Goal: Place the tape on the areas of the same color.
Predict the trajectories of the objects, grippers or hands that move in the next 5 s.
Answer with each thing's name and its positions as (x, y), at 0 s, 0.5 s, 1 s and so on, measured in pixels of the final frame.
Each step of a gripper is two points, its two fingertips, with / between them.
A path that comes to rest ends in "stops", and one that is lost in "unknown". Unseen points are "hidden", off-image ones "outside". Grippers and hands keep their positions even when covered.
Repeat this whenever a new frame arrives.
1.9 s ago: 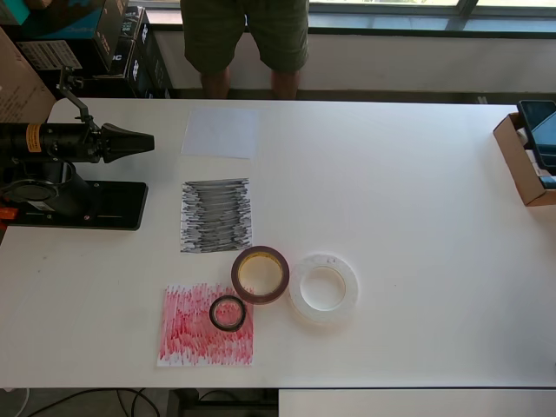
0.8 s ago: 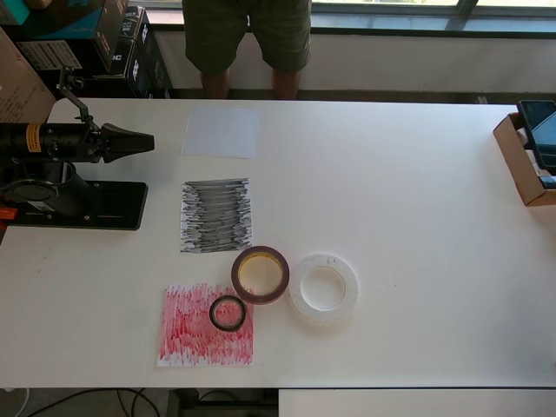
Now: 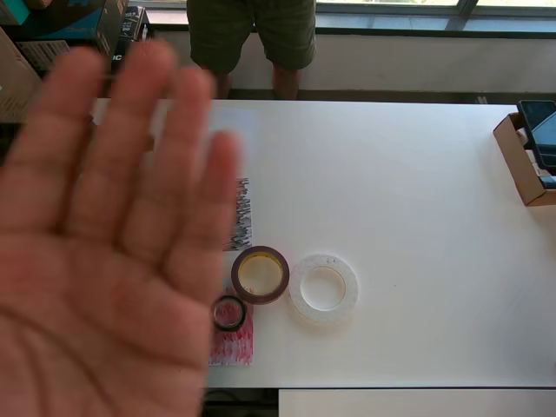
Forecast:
robot's right gripper: (153, 141)/(153, 141) (153, 141)/(153, 141) (153, 141)/(153, 141) (153, 141)/(153, 141) (153, 141)/(153, 141) (142, 118)/(142, 118) (155, 62)/(155, 62) (234, 138)/(234, 141) (212, 199)/(212, 205) (185, 228)/(184, 234) (198, 271)/(196, 278)

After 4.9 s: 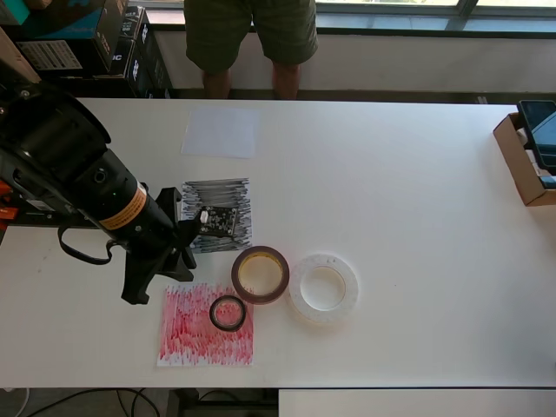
small black tape roll: (228, 313) (228, 313) (228, 313) (228, 313) (228, 313) (228, 313) (228, 313) (228, 313) (227, 313) (227, 316) (224, 268)
robot's right gripper: (191, 265)/(190, 271) (214, 292)/(213, 299) (218, 296)/(219, 308) (208, 292)/(212, 309) (224, 282)/(231, 300) (226, 287)/(233, 305) (218, 291)/(223, 309) (222, 291)/(228, 309) (223, 295)/(227, 304) (222, 301)/(223, 305) (220, 249)/(222, 253)

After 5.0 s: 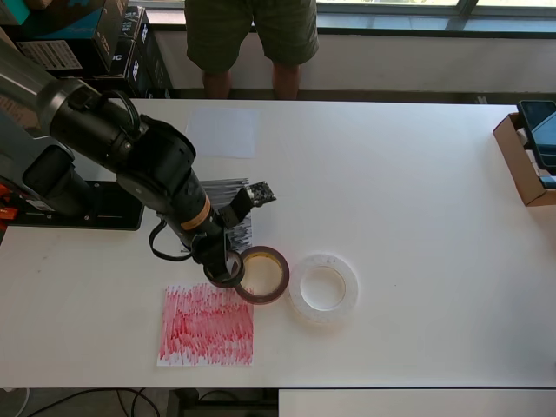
small black tape roll: (224, 268) (206, 206) (219, 211) (231, 216) stops
robot's right gripper: (220, 249)/(222, 253) (201, 194)/(203, 197) (224, 202)/(226, 204) (224, 200)/(230, 205) (211, 194)/(221, 204) (228, 154)/(241, 163) (283, 212)/(295, 229) (318, 274)/(328, 292) (318, 264)/(330, 281) (320, 259)/(334, 276) (313, 252)/(328, 267)

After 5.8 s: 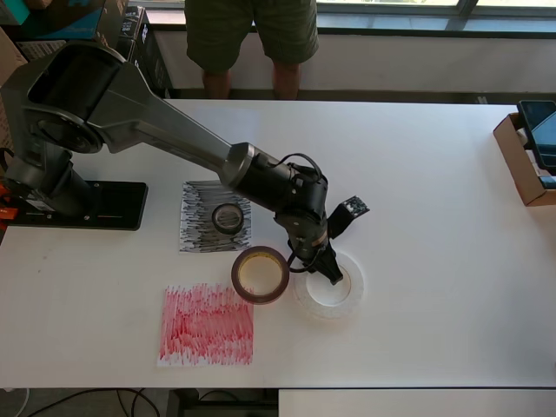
white tape roll: (328, 284) (333, 278) (321, 216) (270, 116) (228, 125) (226, 145) (227, 139) (228, 133) stops
robot's right gripper: (308, 261)/(313, 267) (305, 272)/(310, 279) (322, 178)/(327, 184) (244, 92)/(250, 95) (204, 114)/(210, 116) (209, 128)/(215, 130) (208, 118)/(214, 120) (205, 116)/(214, 118) (213, 109)/(223, 113) (261, 119)/(270, 127) (263, 258)/(272, 271)

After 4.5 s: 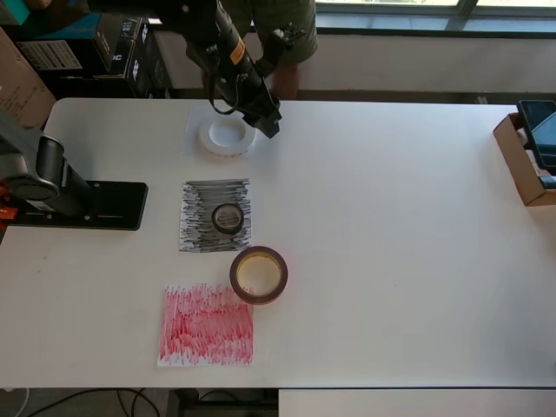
dark red tape roll: (259, 275) (259, 275) (259, 275) (259, 275) (259, 275) (259, 275) (259, 275) (259, 276) (257, 277) (256, 279) (230, 291)
robot's right gripper: (261, 119)/(270, 127) (263, 258)/(272, 271) (233, 287)/(241, 300) (224, 255)/(235, 266) (228, 246)/(241, 259) (234, 243)/(248, 255) (237, 244)/(250, 258) (239, 247)/(251, 260) (241, 252)/(245, 256) (243, 252)/(246, 256) (215, 252)/(218, 256)

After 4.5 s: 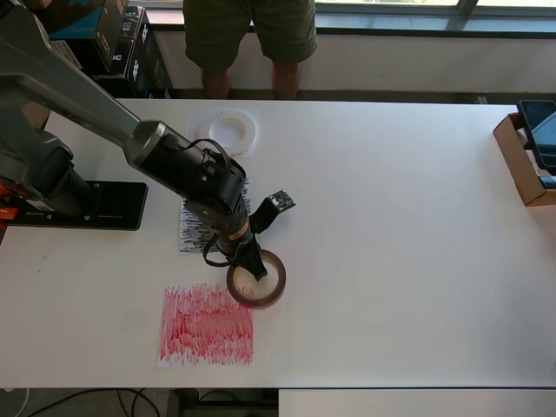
dark red tape roll: (256, 279) (230, 291) (203, 303) (208, 319) (214, 319) stops
robot's right gripper: (243, 252)/(246, 256) (215, 252)/(218, 256) (197, 273)/(199, 277) (204, 288)/(206, 293) (205, 290)/(208, 296) (202, 283)/(211, 301) (215, 245)/(227, 261) (229, 152)/(241, 162) (184, 110)/(187, 113) (142, 136)/(140, 139) (137, 145)/(137, 146)

